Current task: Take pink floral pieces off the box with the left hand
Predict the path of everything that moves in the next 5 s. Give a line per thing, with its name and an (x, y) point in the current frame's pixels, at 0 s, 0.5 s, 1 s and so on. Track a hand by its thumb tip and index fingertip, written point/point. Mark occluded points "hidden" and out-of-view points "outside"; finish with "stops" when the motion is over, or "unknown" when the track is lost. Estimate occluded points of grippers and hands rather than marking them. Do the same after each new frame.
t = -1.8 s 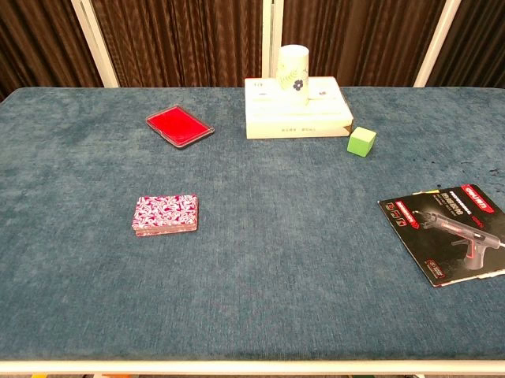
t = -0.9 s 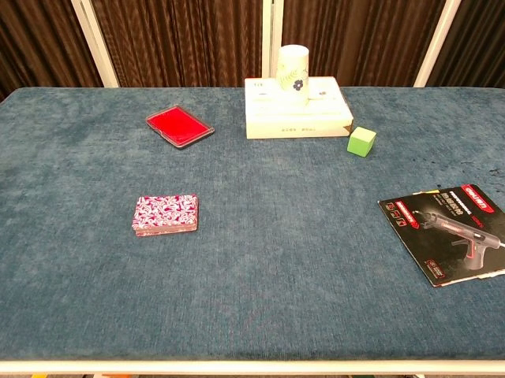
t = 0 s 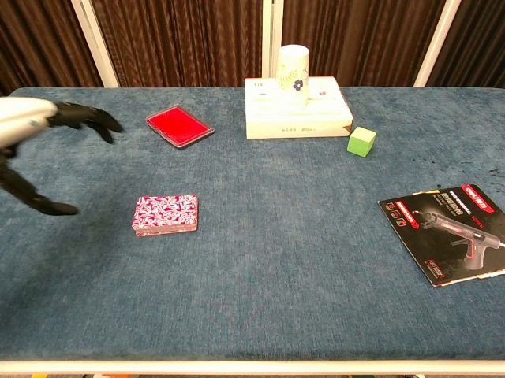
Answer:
thin stack of pink floral cards: (165, 211) (165, 211) (165, 211) (165, 211) (165, 211) (165, 211) (165, 211) (166, 211) (168, 206) (143, 170) (111, 154)
left robot hand: (77, 211)/(122, 131) (135, 224)/(171, 160) (145, 224)/(170, 162) (159, 230)/(181, 168) (167, 233)/(187, 173) (168, 231)/(186, 175) (170, 230)/(185, 178) (171, 230)/(184, 180) (173, 225)/(185, 176) (149, 186)/(157, 140) (118, 166)/(124, 126)

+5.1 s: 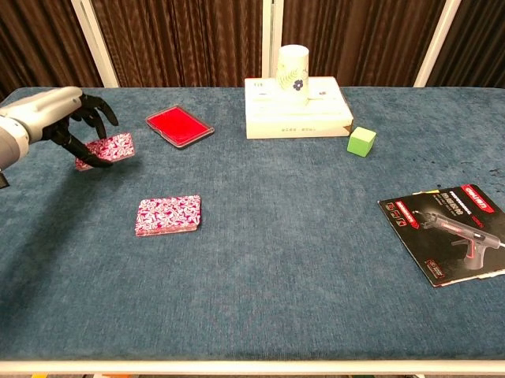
thin stack of pink floral cards: (105, 152) (108, 162) stops
left robot hand: (111, 164)/(117, 124) (112, 172)/(119, 126) (132, 187)/(146, 134) (154, 221)/(172, 159) (161, 232)/(178, 170) (163, 235)/(178, 175) (163, 235)/(177, 176) (165, 235)/(177, 179) (166, 233)/(177, 182) (168, 231)/(179, 184) (169, 232)/(180, 185)

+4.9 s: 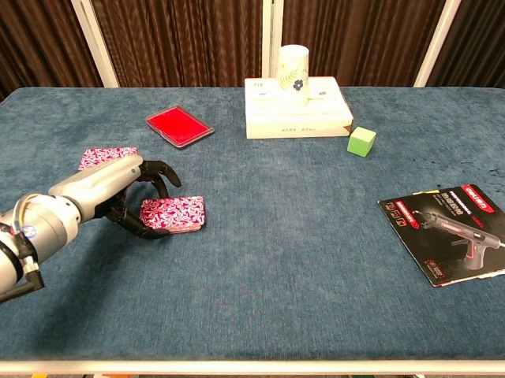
thick stack of pink floral cards: (172, 215) (174, 215) (174, 215) (174, 216) (174, 216) (174, 217) (177, 210) (160, 187) (110, 182) (67, 197) (62, 210)
left robot hand: (169, 232)/(180, 186) (170, 231)/(181, 183) (170, 232)/(181, 185) (170, 233)/(181, 186) (170, 234)/(181, 187) (170, 234)/(182, 187) (173, 228)/(181, 187) (155, 206)/(160, 164) (106, 200)/(110, 158) (62, 215)/(68, 173) (52, 220)/(61, 174)

